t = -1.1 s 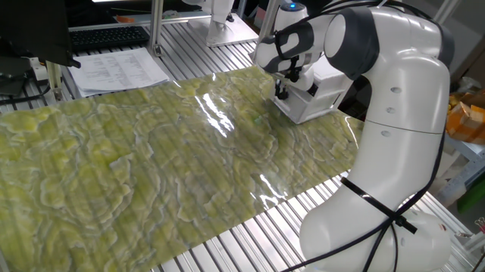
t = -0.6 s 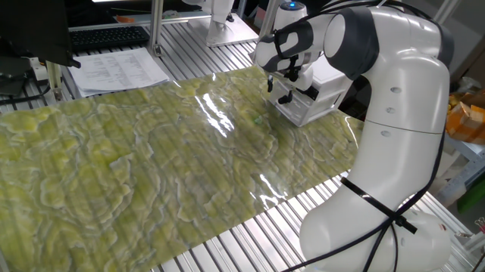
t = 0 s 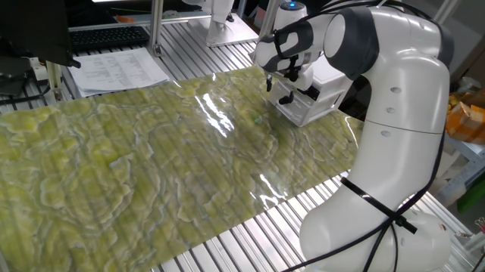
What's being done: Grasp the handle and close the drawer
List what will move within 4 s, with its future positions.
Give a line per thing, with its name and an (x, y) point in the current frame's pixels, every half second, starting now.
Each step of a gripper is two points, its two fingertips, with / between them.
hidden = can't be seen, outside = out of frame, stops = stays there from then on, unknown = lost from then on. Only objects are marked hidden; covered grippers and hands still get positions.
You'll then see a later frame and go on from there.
robot gripper: (268, 91)/(280, 103) (261, 91)/(280, 102) (253, 92)/(275, 102) (245, 93)/(270, 102) (241, 93)/(268, 101) (240, 95)/(269, 99) (240, 98)/(269, 100) stops

